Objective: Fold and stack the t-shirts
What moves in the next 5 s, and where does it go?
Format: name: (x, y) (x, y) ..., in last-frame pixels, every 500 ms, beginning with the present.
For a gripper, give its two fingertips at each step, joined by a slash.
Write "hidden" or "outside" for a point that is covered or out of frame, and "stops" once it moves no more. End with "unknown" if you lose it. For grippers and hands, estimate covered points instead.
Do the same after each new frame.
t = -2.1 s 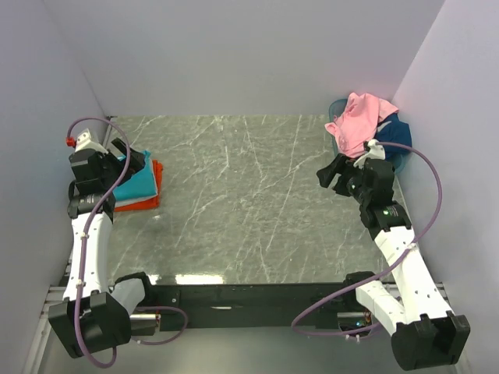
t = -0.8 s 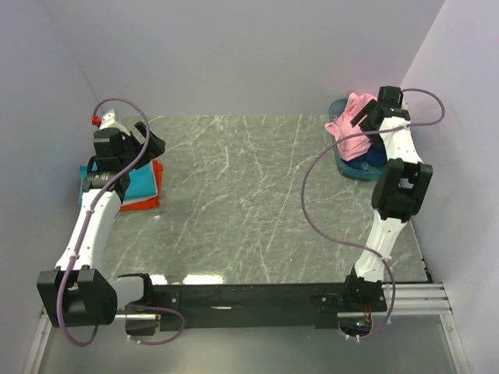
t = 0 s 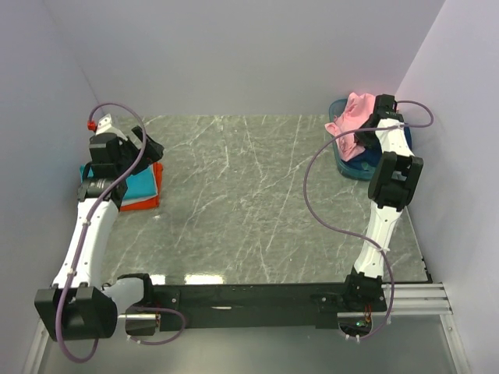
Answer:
pink t-shirt: (360, 122) (360, 117) (344, 110) (269, 112) (253, 173) (253, 173) (253, 173) (253, 173) (255, 171) (250, 167) (248, 168)
robot's left gripper: (139, 160)/(161, 146) (138, 169)/(160, 155) (139, 170)/(160, 155) (139, 171)/(160, 157) (163, 188)/(182, 175) (184, 206)/(197, 198) (194, 202)/(202, 197) (200, 195)/(200, 195) (199, 174)/(199, 174) (195, 175)/(195, 175) (177, 111)/(177, 111)
robot's right gripper: (355, 143)/(355, 143) (368, 100)/(368, 100) (351, 34)/(351, 34) (303, 71)/(310, 75) (292, 194)/(307, 201) (289, 184)/(304, 190) (289, 184)/(303, 190) (289, 190)/(303, 196) (289, 190)/(298, 193) (290, 185)/(290, 185) (315, 122)/(322, 124)

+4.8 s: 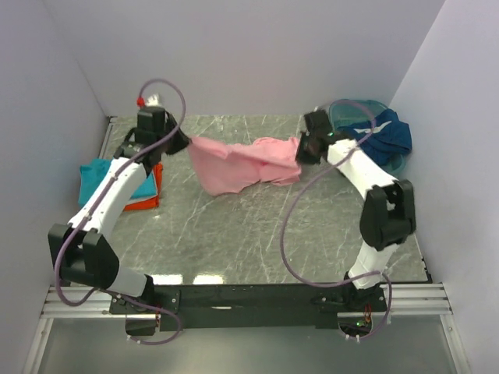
pink t-shirt: (242, 163) (256, 176) (251, 179) (247, 181) (247, 171) (248, 156) (244, 148) (236, 177) (239, 173) (243, 153) (245, 162)
robot's left gripper: (190, 140)/(190, 140) (173, 135)/(173, 135) (184, 182)/(184, 182) (181, 181)/(181, 181) (182, 183)/(182, 183) (175, 132)/(175, 132) (117, 87)/(117, 87) (130, 70)/(130, 70) (170, 78)/(170, 78) (131, 74)/(131, 74) (108, 69)/(108, 69)
robot's right gripper: (299, 161)/(299, 161) (319, 139)/(332, 143) (296, 221)/(305, 223) (294, 224)/(300, 225) (297, 221)/(297, 221) (301, 152)/(301, 152) (350, 114)/(350, 114) (353, 104)/(353, 104) (336, 105)/(336, 105) (370, 105)/(370, 105) (400, 112)/(400, 112)

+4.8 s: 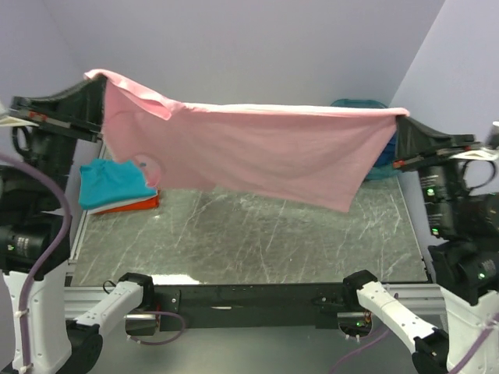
pink t-shirt: (243, 146) (249, 193) (250, 213) (249, 208) (249, 206) (249, 201) (249, 194) (249, 189) stops
robot's left gripper: (104, 72)/(104, 72) (185, 108)/(185, 108) (204, 119)/(219, 111) (201, 144)/(218, 135) (198, 173)/(215, 163) (201, 183)/(218, 173) (210, 165)/(226, 156) (211, 155)/(227, 146) (184, 155)/(203, 146) (177, 223)/(193, 212) (180, 230)/(193, 220)
robot's right gripper: (397, 109)/(397, 109) (343, 148)/(343, 148) (318, 148)/(329, 150) (313, 155)/(327, 157) (288, 186)/(300, 189) (286, 199)/(296, 202) (282, 191)/(292, 194) (285, 183)/(295, 186) (274, 179)/(284, 181) (258, 184)/(268, 185) (259, 186)/(269, 188)

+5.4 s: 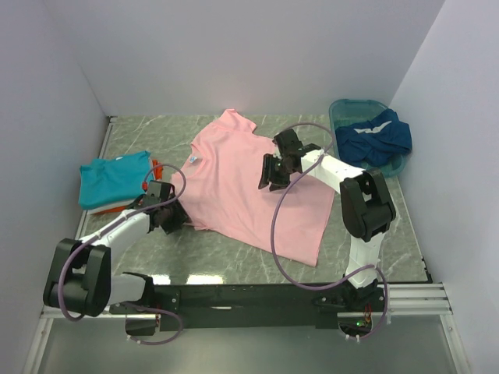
pink t-shirt: (249, 189) (251, 188) (251, 187) (247, 188) (250, 188) (252, 188) (254, 185) (257, 179) stops
robot's left gripper: (181, 226)/(190, 220) (182, 214)/(182, 214) (181, 189)/(185, 187) (175, 183)/(189, 178) (169, 225)/(186, 217) (173, 224)/(186, 218) (180, 208)/(180, 208) (194, 176)/(195, 176) (211, 175)/(221, 170) (198, 157)/(209, 149) (183, 177)/(190, 173)
robot's right gripper: (259, 188)/(269, 190) (262, 192)/(271, 194) (266, 197)/(276, 198) (267, 196)/(277, 198) (275, 192)/(285, 194) stops

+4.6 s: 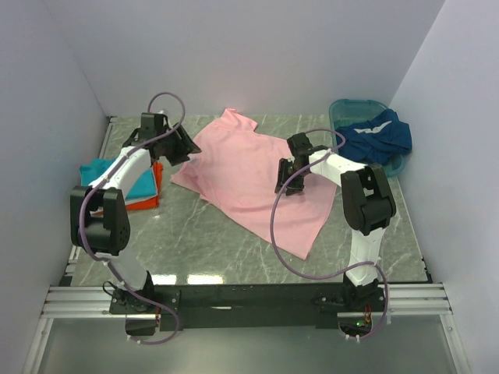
robot's left gripper: (190, 158)/(201, 150) (182, 177)/(188, 173) (186, 182)/(190, 179) (194, 172)/(199, 169) (190, 174)/(200, 169) (197, 170)/(198, 169) (194, 170)/(198, 168) (193, 168)/(198, 165) (196, 165)/(198, 163) (198, 164)/(198, 164) (188, 168)/(188, 168)

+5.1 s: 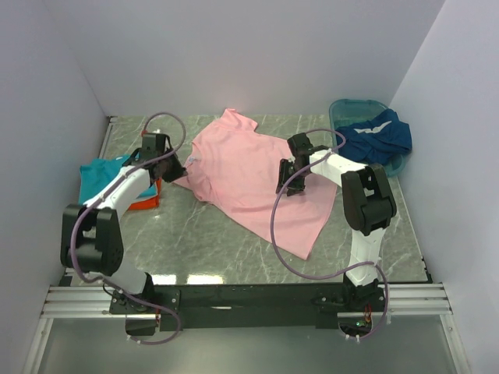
pink t-shirt: (257, 180) (255, 182) (255, 183) (254, 183) (254, 184) (253, 189) (253, 194) (255, 188) (256, 182) (257, 179) (257, 178)
robot's left gripper: (186, 173)/(186, 173) (173, 186)/(173, 186) (173, 201)/(173, 201) (172, 203)/(172, 203) (172, 204)/(172, 204) (166, 209)/(166, 209) (167, 216)/(167, 216) (181, 183)/(181, 183) (195, 156)/(195, 156) (199, 148)/(199, 148) (200, 147)/(200, 147)
robot's right gripper: (278, 192)/(288, 194) (297, 208)/(308, 210) (307, 248)/(319, 251) (306, 253)/(317, 257) (307, 262)/(313, 264) (313, 270)/(313, 270) (314, 267)/(314, 267) (320, 249)/(320, 249) (324, 232)/(324, 232) (326, 222)/(326, 222) (329, 219)/(329, 219)

